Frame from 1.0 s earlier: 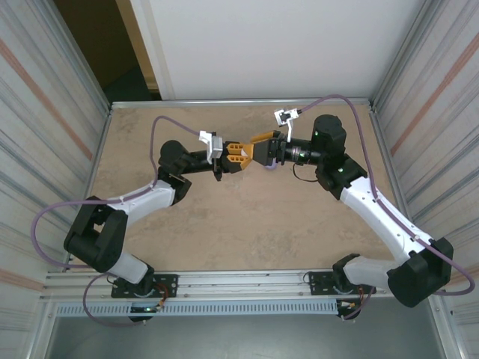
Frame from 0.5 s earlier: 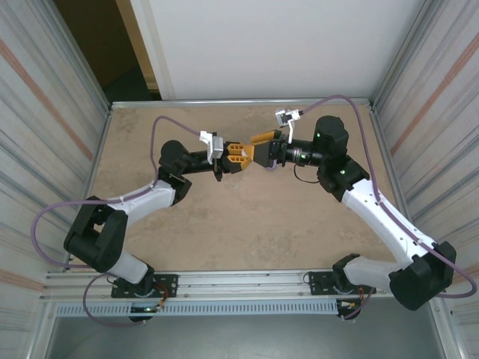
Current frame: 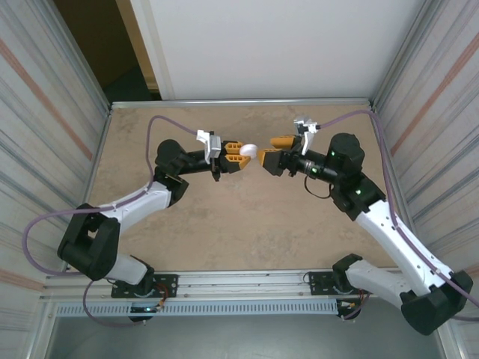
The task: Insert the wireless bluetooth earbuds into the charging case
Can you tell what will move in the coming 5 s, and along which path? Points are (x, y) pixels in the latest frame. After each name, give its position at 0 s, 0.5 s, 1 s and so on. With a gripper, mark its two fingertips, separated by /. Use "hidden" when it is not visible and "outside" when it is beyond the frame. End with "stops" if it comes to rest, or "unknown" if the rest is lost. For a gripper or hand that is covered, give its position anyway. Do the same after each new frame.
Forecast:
white round charging case: (249, 152) (249, 166) (249, 179) (253, 194) (255, 197) stops
robot's left gripper: (249, 150)/(250, 155) (243, 156)/(244, 161) (246, 178)/(247, 181) (252, 196)/(254, 198) (254, 199)/(257, 201) (255, 201)/(257, 203) (252, 201)/(258, 203) (247, 201)/(255, 204) (237, 190)/(247, 194) (196, 162)/(215, 169) (135, 163)/(164, 160)
robot's right gripper: (260, 149)/(272, 140) (277, 149)/(299, 138) (291, 140)/(315, 134) (296, 141)/(321, 138) (299, 139)/(326, 137) (300, 139)/(326, 138) (300, 140)/(327, 139) (302, 140)/(329, 139) (308, 142)/(335, 142) (313, 145)/(342, 147) (323, 155)/(351, 159)

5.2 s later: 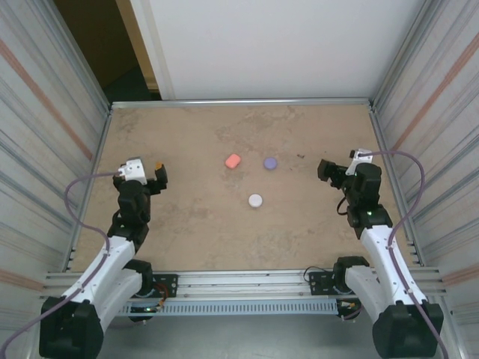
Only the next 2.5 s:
robot's left gripper: (126, 169)/(155, 164) (134, 171)/(162, 168) (138, 167)/(165, 166) (144, 171)/(170, 171) (146, 164)/(171, 165) (147, 166)/(172, 167)
robot's right gripper: (328, 160)/(355, 166) (333, 167)/(358, 175) (328, 171)/(352, 177) (328, 169)/(351, 174) (322, 161)/(346, 164) (320, 163)/(345, 166)

